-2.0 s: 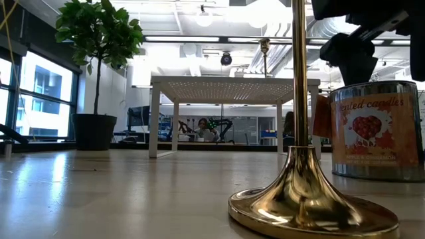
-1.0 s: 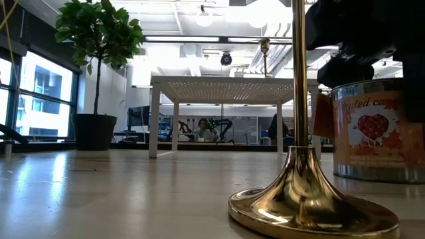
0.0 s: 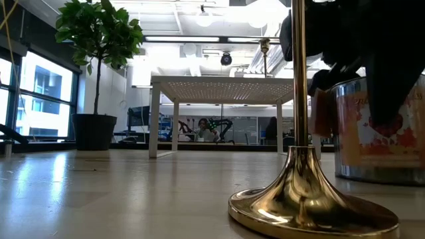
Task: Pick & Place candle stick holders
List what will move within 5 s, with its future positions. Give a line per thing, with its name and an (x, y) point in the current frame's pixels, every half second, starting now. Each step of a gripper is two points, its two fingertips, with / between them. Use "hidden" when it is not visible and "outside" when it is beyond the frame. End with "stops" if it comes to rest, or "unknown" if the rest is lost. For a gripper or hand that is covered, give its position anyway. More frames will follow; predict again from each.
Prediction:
scented candle tin with orange label: (386, 131) (395, 127) (391, 80) (360, 27) (313, 5) (297, 24) (289, 42) (284, 48) (283, 53) (285, 57) (282, 58)
robot's right gripper: (382, 126)/(341, 145) (380, 126)/(345, 143) (398, 88)/(361, 113) (363, 7)/(339, 38) outside/(293, 6) (292, 27)/(287, 39) (279, 46)/(276, 55) (274, 47)/(273, 58) (273, 58)/(271, 68) (270, 63)/(268, 72) (269, 66)/(269, 74)

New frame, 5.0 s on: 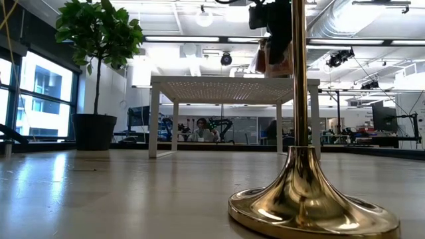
robot's right gripper: (269, 66)/(269, 74) (268, 65)/(268, 73) (263, 44)/(264, 54) outside/(271, 2) outside outside outside outside outside outside outside

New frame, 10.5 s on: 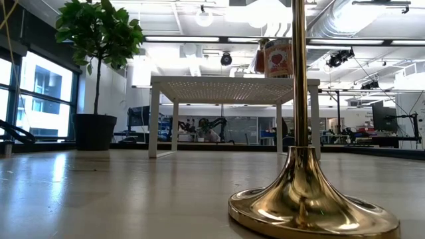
gold candlestick holder: hidden hidden hidden hidden hidden hidden hidden (178, 6) (176, 26) (176, 42) (195, 29)
robot's left gripper: outside outside outside outside outside outside outside outside (156, 3)/outside (158, 24)/(163, 18) (174, 14)/(178, 8)

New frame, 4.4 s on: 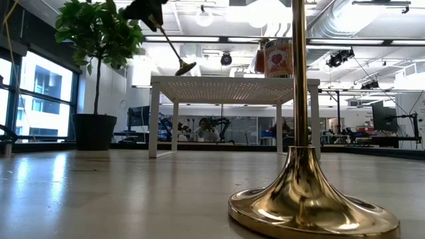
gold candlestick holder: (171, 46) (194, 28) (196, 36) (192, 46) (184, 35) (178, 35) (171, 45) (176, 37) (184, 23) (195, 8) (205, 3)
robot's left gripper: (156, 23)/(161, 17) (176, 10)/(180, 2) (183, 21)/(187, 15) (177, 28)/(181, 23) (170, 17)/(174, 12) (170, 16)/(173, 10) (154, 23)/(158, 18) (159, 33)/(162, 28) (168, 5)/outside outside outside

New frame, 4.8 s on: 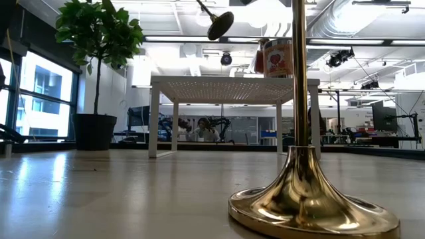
gold candlestick holder: (201, 3) (213, 2) (221, 2) (224, 1) (228, 1) (233, 0) (234, 1) (225, 12) (218, 32) (212, 51) (203, 64)
robot's right gripper: outside outside outside outside (209, 0)/(209, 1) outside outside (217, 10)/(217, 10) (218, 24)/(219, 24) (212, 44)/(212, 44) (202, 64)/(202, 64)

